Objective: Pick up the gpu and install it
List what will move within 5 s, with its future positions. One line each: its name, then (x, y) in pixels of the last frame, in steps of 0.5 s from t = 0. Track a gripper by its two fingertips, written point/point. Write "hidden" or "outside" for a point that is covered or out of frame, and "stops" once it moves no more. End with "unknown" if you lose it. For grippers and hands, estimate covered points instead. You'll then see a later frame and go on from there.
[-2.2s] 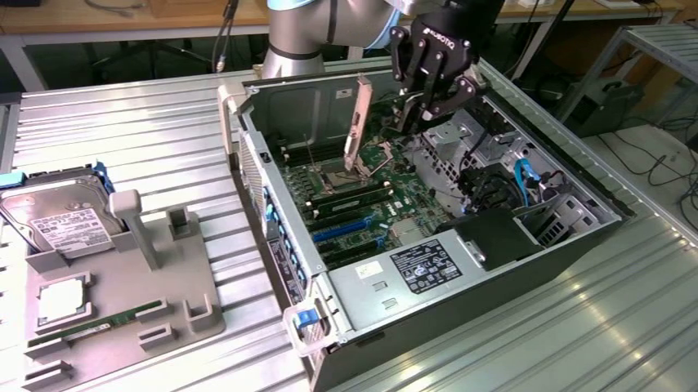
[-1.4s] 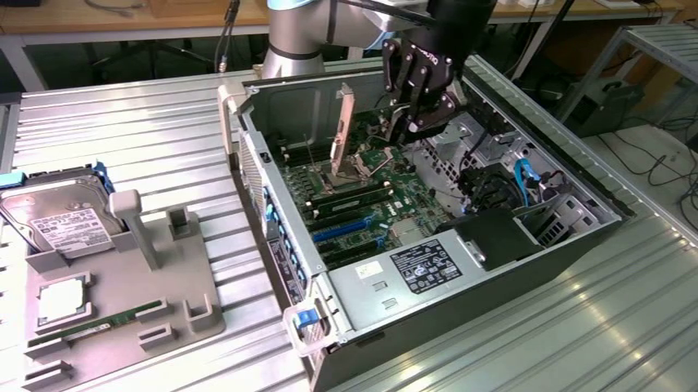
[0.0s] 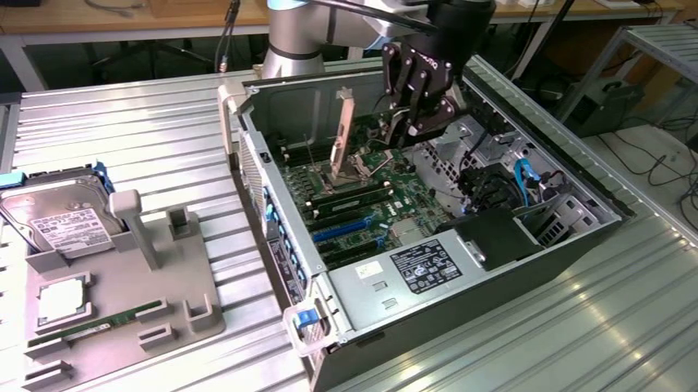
graphics card with metal bracket: (395, 127) (395, 129) (394, 131) (394, 133) (393, 136) (392, 139) (392, 143) (391, 144) (391, 146) stops
gripper: (397, 133)/(405, 143) (397, 135)/(405, 144) (396, 136)/(404, 145) (395, 139)/(403, 148) (395, 141)/(402, 151) (394, 144)/(402, 153) (393, 146)/(401, 156) (392, 148)/(400, 158) stops

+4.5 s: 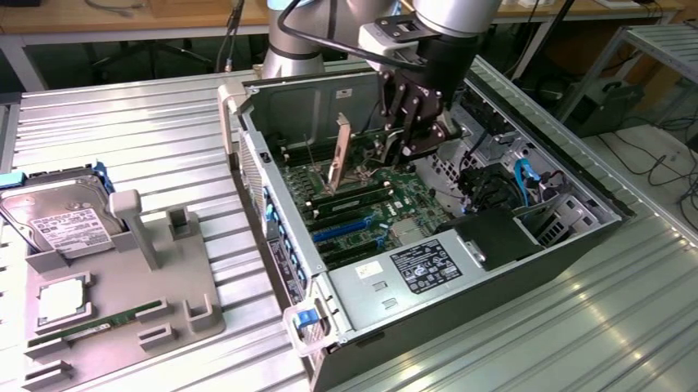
graphics card with metal bracket: (390, 148) (390, 150) (390, 152) (390, 154) (389, 156) (385, 162) (381, 167) (378, 172) (373, 176) (368, 180) (365, 185)
gripper: (392, 152)/(399, 161) (391, 154)/(399, 163) (391, 155)/(398, 164) (391, 156)/(398, 166) (390, 158)/(398, 168) (387, 162)/(394, 172) (385, 167)/(392, 176) (383, 172)/(390, 181) (379, 174)/(386, 183) (374, 179)/(380, 188) (372, 183)/(378, 193)

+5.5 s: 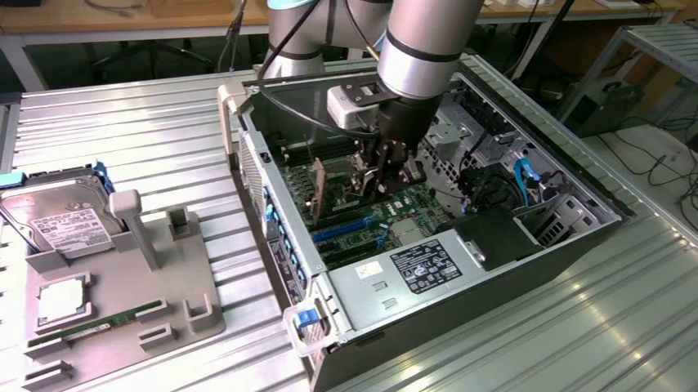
graphics card with metal bracket: (363, 189) (362, 191) (361, 192) (360, 194) (359, 195) (357, 198) (356, 200) (355, 202) (352, 204) stops
gripper: (371, 186)/(377, 196) (371, 186)/(377, 196) (370, 188)/(376, 197) (368, 190)/(374, 199) (367, 194)/(373, 203) (366, 198)/(372, 207) (365, 199)/(371, 208) (365, 200)/(370, 209) stops

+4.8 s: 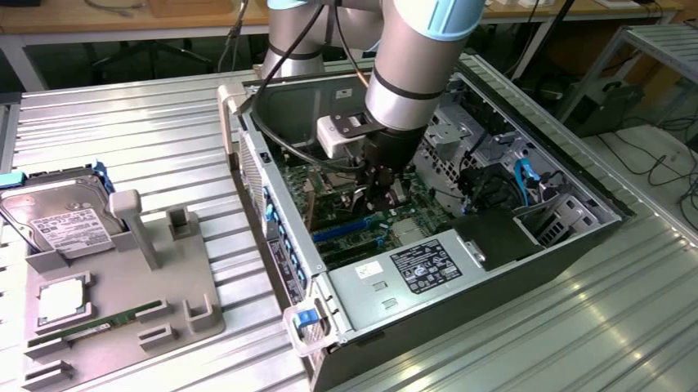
graphics card with metal bracket: (352, 207) (352, 208) (352, 208) (350, 209) (349, 211) (347, 213) (345, 215) (344, 216) stops
gripper: (361, 202)/(367, 211) (361, 204)/(366, 213) (359, 204)/(364, 214) (359, 205)/(365, 215) (357, 206)/(362, 216) (356, 208)/(362, 218) (354, 212)/(360, 222) (351, 213)/(356, 223) stops

